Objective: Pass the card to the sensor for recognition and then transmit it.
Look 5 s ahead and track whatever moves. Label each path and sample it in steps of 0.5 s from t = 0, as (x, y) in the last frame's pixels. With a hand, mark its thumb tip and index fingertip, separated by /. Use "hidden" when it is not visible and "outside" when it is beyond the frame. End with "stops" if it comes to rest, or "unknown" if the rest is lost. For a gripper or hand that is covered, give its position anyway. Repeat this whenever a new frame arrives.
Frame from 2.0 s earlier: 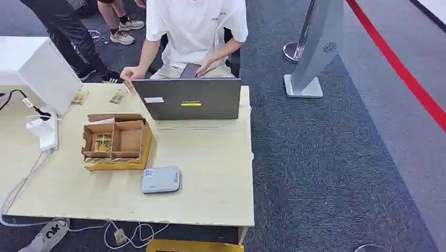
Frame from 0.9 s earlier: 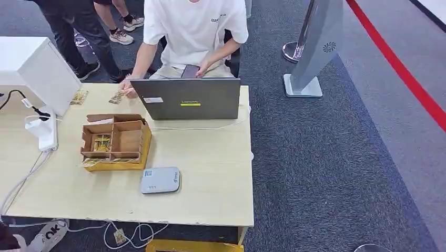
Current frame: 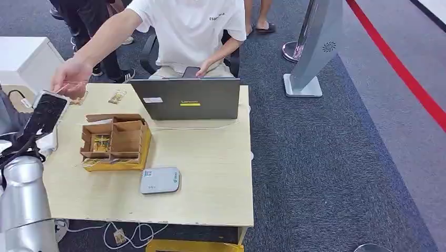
yellow printed card: (61, 90) (65, 71) (87, 69) (125, 106) (157, 139) (160, 158) (163, 172) (163, 176) (164, 176) (167, 140) (119, 91)
grey five-fingered robot hand: (29, 111)/(3, 89) (68, 71)/(52, 64) (91, 68)/(81, 68) (129, 104)/(120, 101) (161, 136)/(152, 131) (167, 151)/(158, 147) (171, 162)/(164, 159) (171, 170)/(165, 165) (169, 175)/(163, 169) (169, 142)/(162, 139) (122, 91)/(113, 90)
human hand on the left: (56, 88)/(60, 94) (76, 72)/(75, 79) (114, 95)/(114, 101) (126, 98)/(125, 103) (136, 101)/(134, 105) (136, 102)/(134, 105) (137, 102)/(135, 106) (137, 102)/(135, 107) (137, 102)/(135, 107) (131, 96)/(124, 100) (103, 65)/(103, 84)

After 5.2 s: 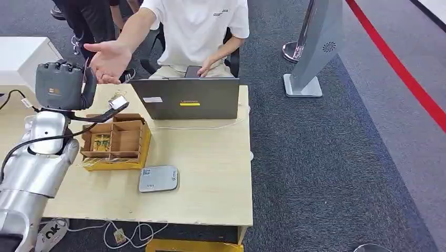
yellow printed card: (86, 70) (93, 86) (112, 95) (126, 103) (129, 105) (131, 106) (132, 106) (132, 106) (131, 105) (131, 105) (135, 106)
grey five-fingered robot hand: (89, 68)/(80, 68) (110, 90)/(84, 68) (140, 145)/(125, 111) (163, 193)/(158, 151) (145, 184)/(141, 145) (127, 175)/(124, 138) (122, 177)/(120, 139) (118, 166)/(114, 128) (117, 161)/(113, 135) (116, 158)/(114, 145) (119, 156)/(118, 146)
human hand on the left: (85, 46)/(93, 75) (92, 79)/(93, 87) (104, 89)/(109, 95) (113, 97)/(121, 102) (115, 99)/(123, 103) (117, 102)/(126, 104) (121, 103)/(128, 104) (124, 105)/(130, 103) (122, 105)/(129, 103) (122, 104)/(128, 102) (131, 104)/(130, 106)

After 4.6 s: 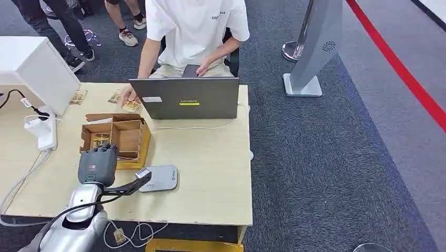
yellow printed card: (124, 159) (127, 152) (137, 122) (119, 77) (98, 60) (96, 74) (102, 94) (107, 113) (109, 116) (111, 118) (108, 120)
grey five-fingered robot hand: (116, 157)/(114, 147) (120, 155)/(119, 146) (127, 127)/(127, 118) (109, 83)/(108, 74) (89, 65)/(88, 55) outside outside outside outside outside outside
human hand on the left: (122, 104)/(128, 102) (133, 104)/(131, 107) (137, 103)/(132, 107) (139, 106)/(134, 110) (119, 87)/(117, 101) (105, 83)/(101, 100) (105, 98)/(96, 111) (105, 113)/(90, 121) (110, 113)/(98, 122) (112, 113)/(105, 123) (107, 113)/(101, 122)

